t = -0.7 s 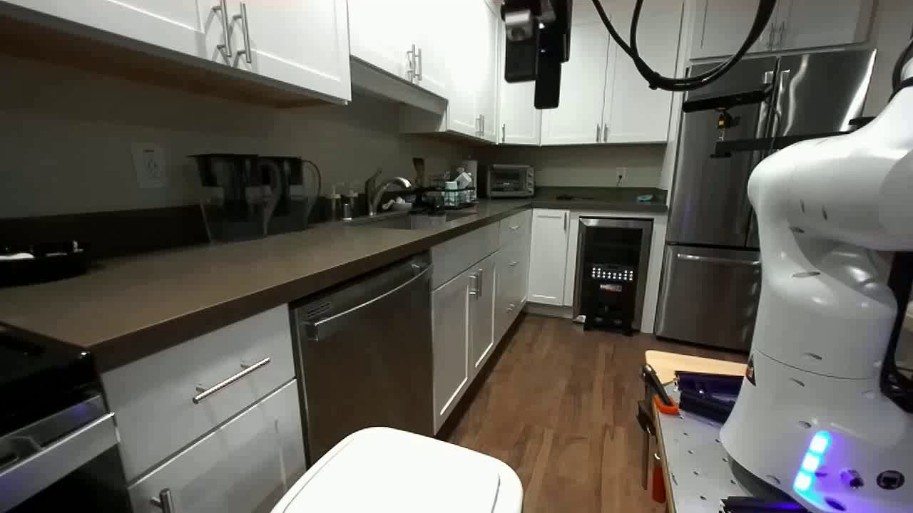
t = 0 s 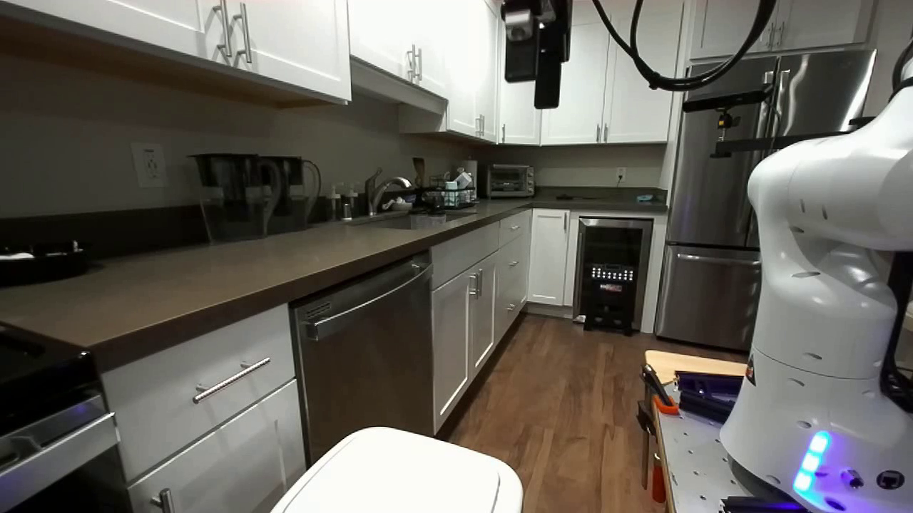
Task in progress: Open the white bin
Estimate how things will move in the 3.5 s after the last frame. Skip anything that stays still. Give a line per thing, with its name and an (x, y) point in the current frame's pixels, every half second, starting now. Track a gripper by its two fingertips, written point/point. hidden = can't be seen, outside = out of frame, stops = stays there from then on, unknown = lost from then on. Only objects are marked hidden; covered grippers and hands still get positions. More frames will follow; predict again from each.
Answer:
robot gripper: (519, 80)/(546, 107) (517, 133)/(544, 162) (507, 217)/(534, 229) (478, 320)/(504, 301) (483, 407)/(504, 371) (495, 459)/(511, 426) (497, 485)/(512, 468) (499, 511)/(513, 510)

